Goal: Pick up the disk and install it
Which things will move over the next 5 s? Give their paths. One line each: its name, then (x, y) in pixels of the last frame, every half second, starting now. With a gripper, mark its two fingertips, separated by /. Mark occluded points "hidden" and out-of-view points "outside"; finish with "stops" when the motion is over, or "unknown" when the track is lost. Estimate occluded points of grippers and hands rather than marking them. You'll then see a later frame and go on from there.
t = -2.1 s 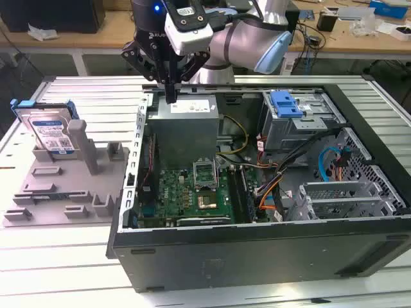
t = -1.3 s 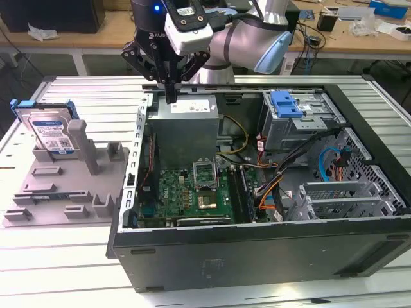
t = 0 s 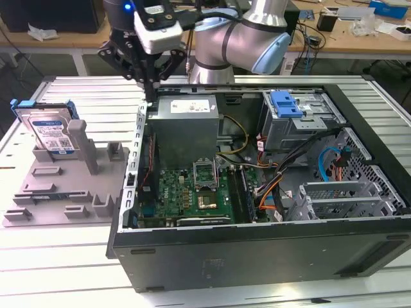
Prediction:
gripper: (150, 99)/(150, 99) (136, 99)/(135, 99) (119, 98)/(118, 98) (106, 98)/(105, 98) (92, 97)/(92, 97) (82, 97)/(81, 97) (69, 95)/(69, 95) (61, 91)/(61, 91) (55, 87)/(54, 87) (47, 84)/(46, 84) (40, 82)/(39, 82)

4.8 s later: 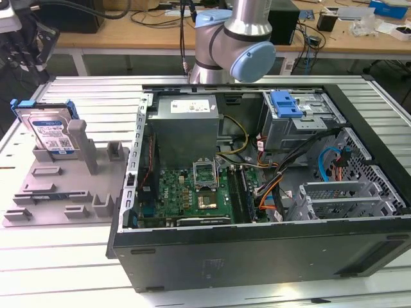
gripper: (43, 83)/(42, 83) (35, 80)/(35, 80) (35, 80)/(35, 80) (35, 80)/(35, 80) (35, 80)/(35, 80) (35, 80)/(35, 80) (34, 80)/(34, 80) (30, 80)/(29, 80) stops

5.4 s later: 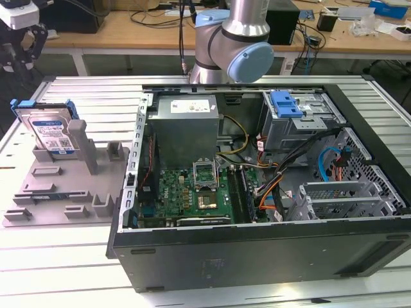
gripper: (28, 82)/(26, 83) (36, 80)/(16, 85) (36, 80)/(15, 87) (35, 80)/(15, 88) (35, 80)/(16, 88) (34, 80)/(16, 89) (33, 80)/(18, 90) (33, 81)/(18, 91) (34, 81)/(19, 91) stops

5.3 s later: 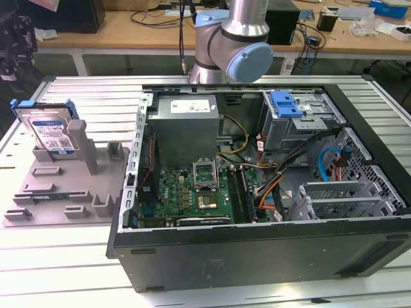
gripper: (33, 81)/(22, 92) (34, 82)/(24, 93) (31, 82)/(22, 93) (29, 82)/(19, 93) (27, 83)/(19, 94) (26, 83)/(18, 94) (25, 83)/(18, 94) (26, 85)/(18, 95) (27, 86)/(19, 97) (28, 88)/(21, 99) (29, 90)/(22, 101)

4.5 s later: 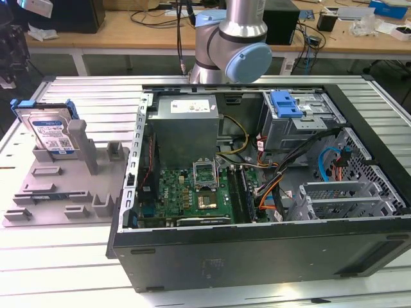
gripper: (28, 88)/(21, 99) (29, 90)/(22, 101) (30, 92)/(23, 103) (31, 93)/(23, 104) (31, 94)/(24, 105) (32, 95)/(24, 106) (32, 96)/(25, 107) (33, 98)/(26, 109) (34, 99)/(27, 110) stops

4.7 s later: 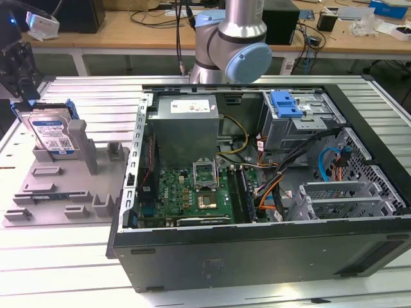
gripper: (35, 101)/(28, 112) (35, 102)/(28, 113) (36, 103)/(29, 114) (37, 104)/(30, 115) (37, 105)/(30, 117) (38, 107)/(31, 118) (38, 108)/(32, 119) (39, 109)/(32, 120) stops

